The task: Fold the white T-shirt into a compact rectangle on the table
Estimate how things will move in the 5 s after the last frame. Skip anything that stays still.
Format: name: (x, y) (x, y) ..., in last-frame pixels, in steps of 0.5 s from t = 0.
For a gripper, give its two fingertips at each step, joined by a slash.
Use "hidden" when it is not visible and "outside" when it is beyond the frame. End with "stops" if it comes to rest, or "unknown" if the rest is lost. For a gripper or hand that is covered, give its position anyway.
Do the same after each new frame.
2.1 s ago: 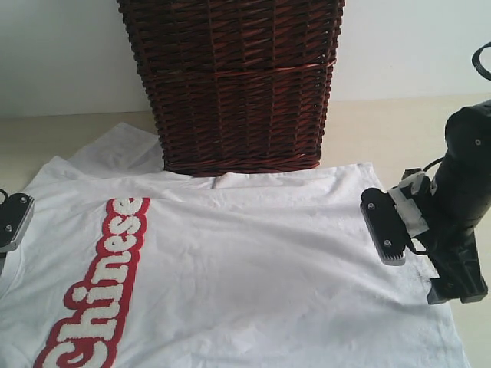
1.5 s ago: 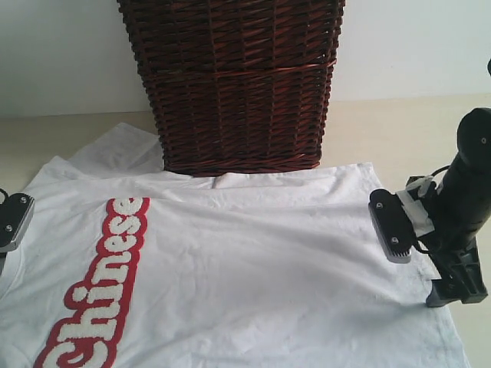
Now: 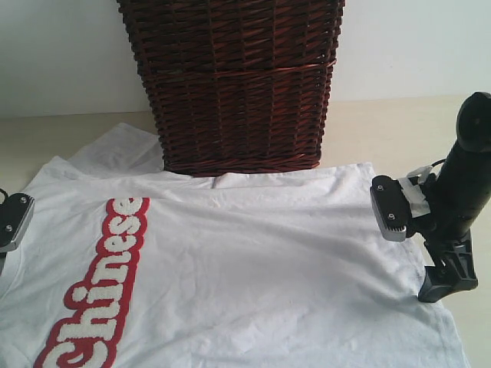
white T-shirt with red lettering: (219, 270) (219, 270) (219, 270) (219, 270) (219, 271) (219, 271) (219, 271) (219, 271) (217, 270) (215, 269) (205, 261)
robot's left gripper: (1, 261)/outside (1, 261)/outside (1, 261)/outside (1, 261)/outside (1, 261)/outside (1, 261)/outside (1, 261)/outside outside outside outside outside
robot's right gripper: (427, 302)/(405, 240) (429, 303)/(406, 241) (428, 299)/(408, 245) (420, 273)/(419, 271) (420, 273)/(419, 271) (417, 273)/(417, 271) (416, 273)/(415, 271) (415, 272)/(414, 270) (396, 262)/(396, 261) (382, 247)/(382, 245) (392, 212)/(392, 211)

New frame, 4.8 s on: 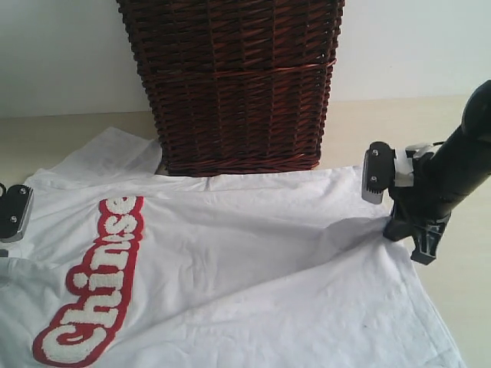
white T-shirt with red lettering: (214, 268) (192, 249) (217, 192) (237, 168) (230, 256) (212, 250) (194, 245) (183, 241) (183, 242) (186, 247) (196, 262)
robot's left gripper: outside outside outside outside outside outside outside (35, 243)/(35, 244) (61, 336)/(62, 336) outside outside
robot's right gripper: (388, 237)/(388, 235) (415, 173)/(415, 171) outside outside outside (402, 176)/(410, 166) (406, 133)/(421, 123) (379, 197)/(379, 197) (371, 190)/(372, 190) (361, 193)/(361, 193) (358, 205)/(358, 205)

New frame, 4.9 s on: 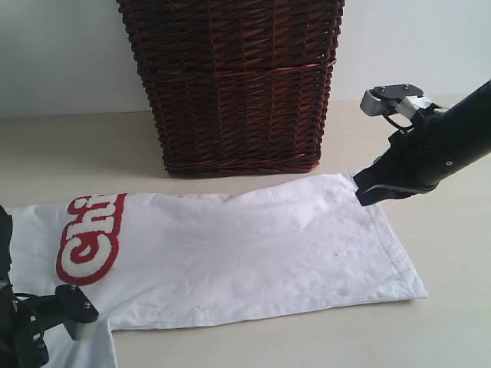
white T-shirt with red lettering: (196, 262) (196, 262) (200, 264) (208, 267) (216, 270) stops
robot's left gripper: outside (41, 366)/(41, 366) outside outside outside (58, 337)/(57, 343) (115, 238)/(113, 244) (122, 194)/(121, 226) (115, 275)/(115, 276) (158, 268)/(166, 287) outside/(9, 239)
robot's right gripper: (359, 198)/(359, 198) (364, 247)/(364, 247) (396, 271)/(396, 271) (398, 127)/(398, 127) (397, 133)/(397, 133) (393, 133)/(393, 133) (392, 133)/(392, 133) (391, 133)/(391, 133) (391, 136)/(391, 136) stops

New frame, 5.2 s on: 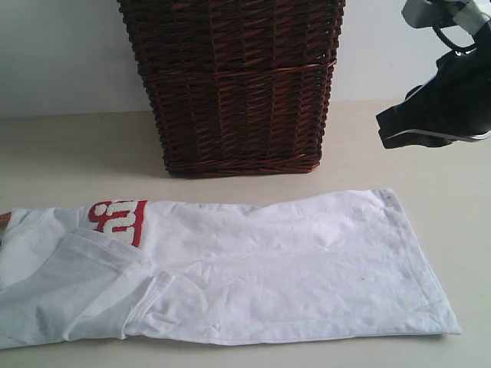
white T-shirt with red lettering: (216, 271) (216, 271) (222, 267) (222, 267) (222, 267) (222, 267) (225, 266) (228, 266) (232, 267) (195, 272) (186, 265)
robot's left gripper: outside outside/(13, 278) outside/(39, 250) outside/(28, 249) outside/(22, 240) outside/(14, 230) (5, 241)/(30, 218) (36, 239)/(59, 217) (51, 245)/(55, 242) outside (62, 161)/(68, 160)
robot's right gripper: (381, 139)/(392, 137) (385, 110)/(404, 107) (394, 89)/(414, 86) (393, 91)/(413, 88) (392, 92)/(412, 89) (392, 92)/(412, 89) (392, 92)/(412, 89) (391, 93)/(411, 90) (388, 95)/(407, 92) stops

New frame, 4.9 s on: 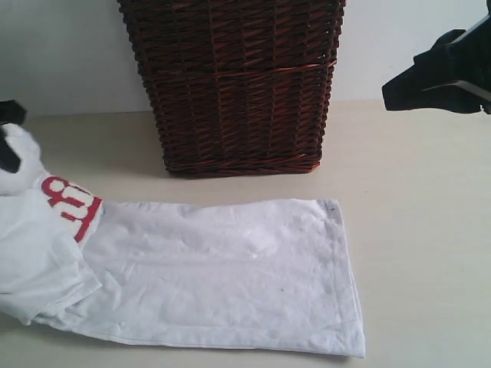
white T-shirt with red lettering: (169, 265) (257, 268) (280, 282) (281, 284) (281, 284) (281, 284) (281, 285) (281, 285) (280, 283) (277, 274) (274, 264)
robot's left gripper: (12, 168)/(19, 166) (277, 201)/(283, 203) (327, 217)/(335, 224) (320, 353)/(321, 354) (354, 270)/(356, 272) (256, 207)/(256, 207) (215, 252)/(216, 252) (232, 240)/(232, 241) (266, 319)/(266, 319) (135, 78)/(135, 78) outside
robot's right gripper: (385, 97)/(404, 95) (383, 96)/(402, 94) (379, 96)/(397, 94) (378, 97)/(397, 95) (378, 97)/(397, 95) (378, 97)/(397, 95) (378, 97)/(397, 95) (378, 99)/(397, 97) (396, 108)/(397, 108) (343, 223)/(344, 223) (347, 253)/(348, 253)

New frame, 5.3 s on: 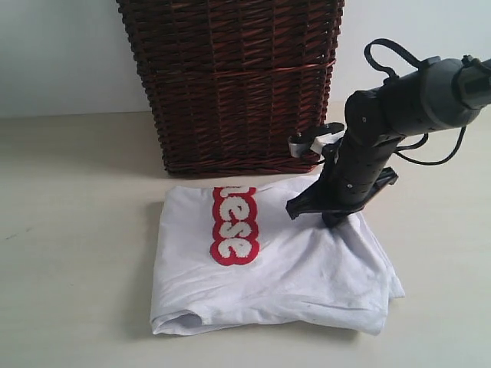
white T-shirt with red lettering: (272, 258) (272, 258) (273, 258) (274, 236) (275, 245) stops
robot's right gripper: (326, 225)/(326, 225) (323, 214)/(349, 206) (345, 234)/(350, 232) (326, 161)/(330, 160) (359, 192)/(381, 184) (305, 164)/(306, 164) (301, 173)/(301, 173) (337, 24)/(338, 24) outside outside outside

